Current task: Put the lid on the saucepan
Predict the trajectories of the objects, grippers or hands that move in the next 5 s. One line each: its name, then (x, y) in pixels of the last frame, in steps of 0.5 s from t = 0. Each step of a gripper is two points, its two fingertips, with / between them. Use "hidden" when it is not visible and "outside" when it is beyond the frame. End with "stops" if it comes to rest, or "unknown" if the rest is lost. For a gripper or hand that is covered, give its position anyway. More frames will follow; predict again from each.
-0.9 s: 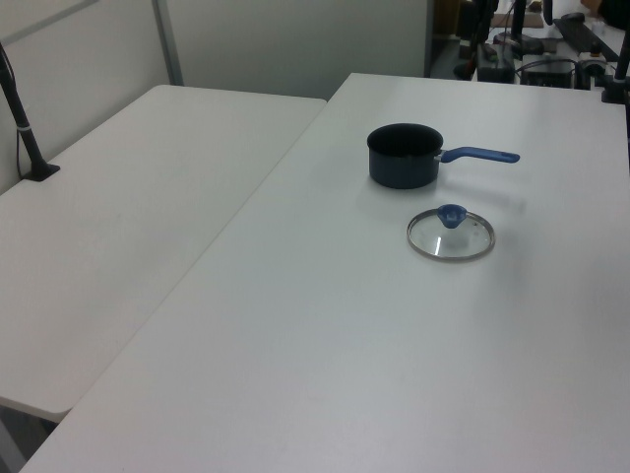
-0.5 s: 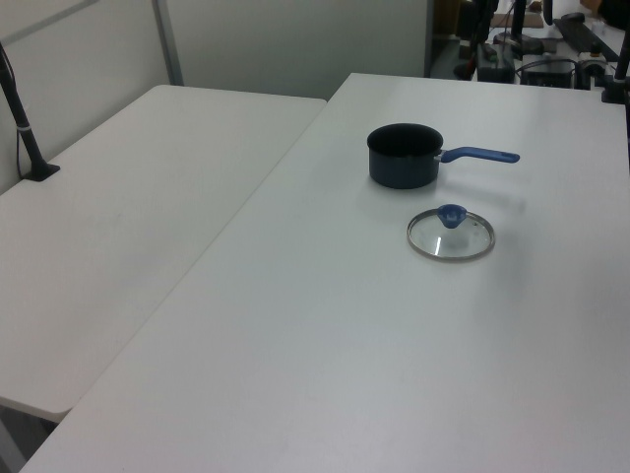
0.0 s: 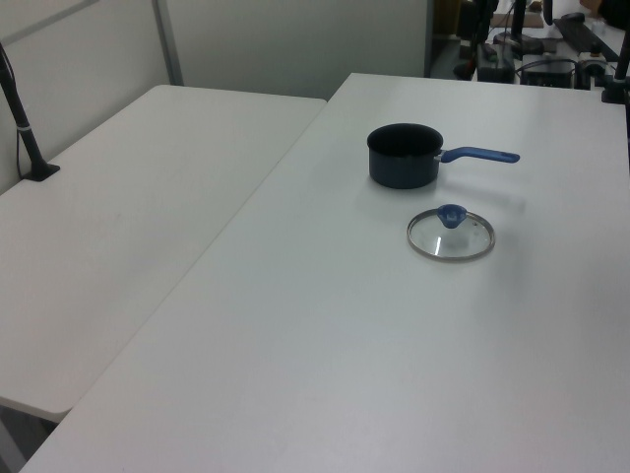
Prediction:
glass lid with blue knob: (451, 233) (451, 233) (451, 233) (451, 233) (449, 229) (445, 194) (417, 90) (402, 110) (402, 128) (408, 137) (408, 138)
gripper: (481, 40)/(466, 58) (496, 66)/(498, 84) (485, 139)/(475, 162) (463, 186)/(450, 209) (458, 220)/(447, 241) (451, 188)/(445, 200) (424, 84)/(415, 92) (405, 107)/(395, 114) (408, 121)/(399, 128) (414, 134)/(405, 142) (424, 103)/(404, 121)

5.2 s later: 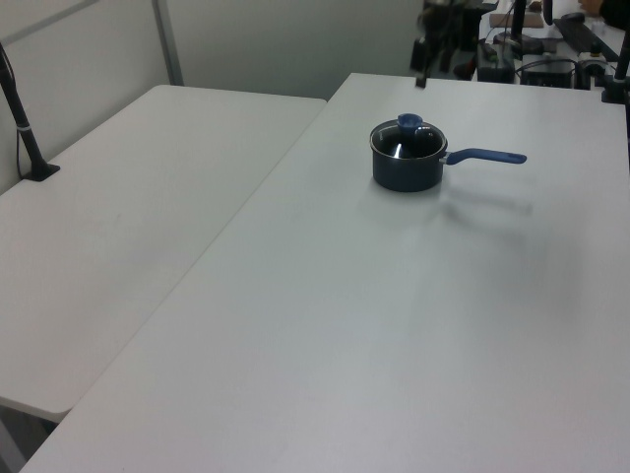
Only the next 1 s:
gripper: (443, 74)/(421, 89) (493, 49)/(474, 65) (477, 55)/(461, 71)

